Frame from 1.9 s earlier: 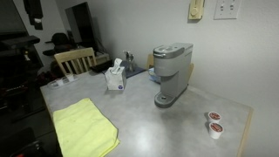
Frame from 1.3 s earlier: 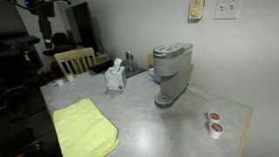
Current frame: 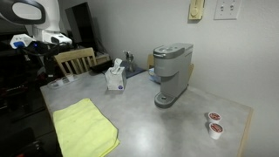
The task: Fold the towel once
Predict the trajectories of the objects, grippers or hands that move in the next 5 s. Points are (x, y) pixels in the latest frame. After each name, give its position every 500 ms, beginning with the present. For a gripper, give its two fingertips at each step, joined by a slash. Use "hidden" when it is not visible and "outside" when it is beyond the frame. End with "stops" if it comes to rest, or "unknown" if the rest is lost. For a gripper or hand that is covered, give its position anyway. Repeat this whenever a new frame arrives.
gripper: (52, 80)/(50, 73) (58, 84)/(55, 76) (76, 94)/(70, 87) (76, 96)/(70, 88) (78, 97)/(71, 91) (81, 97)/(74, 92) (79, 100)/(72, 94) (76, 105)/(71, 100) (78, 105)/(74, 101) (80, 105)/(75, 101) (80, 107)/(75, 103)

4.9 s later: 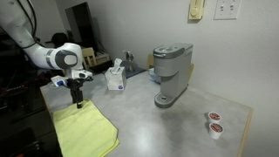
yellow towel: (84, 130) (84, 130) (84, 130) (84, 129) (84, 129) (83, 127) (81, 121) (80, 123) stops
gripper: (80, 107)/(75, 103) (79, 105)/(76, 102) (78, 104)/(77, 103) (78, 104)/(78, 103) (79, 104)/(79, 104) (78, 98)/(78, 98) (73, 92)/(73, 91) (71, 95)/(71, 95) (73, 99)/(73, 99) (77, 99)/(76, 99) (78, 101)/(77, 100)

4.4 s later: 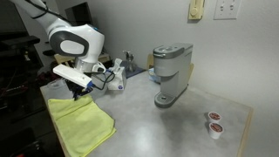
yellow towel: (80, 123) (80, 123) (80, 123) (79, 123) (80, 126) (81, 128) (83, 131) (86, 134) (88, 136) stops
gripper: (76, 99)/(76, 99) (78, 100)/(77, 100) (76, 101)/(76, 101) (75, 102)/(75, 102) (77, 104)/(76, 104) (78, 108)/(78, 108) (81, 118)/(81, 117) (94, 125)/(93, 124) (113, 129)/(97, 124) (115, 112)/(88, 101) (107, 87)/(79, 71)

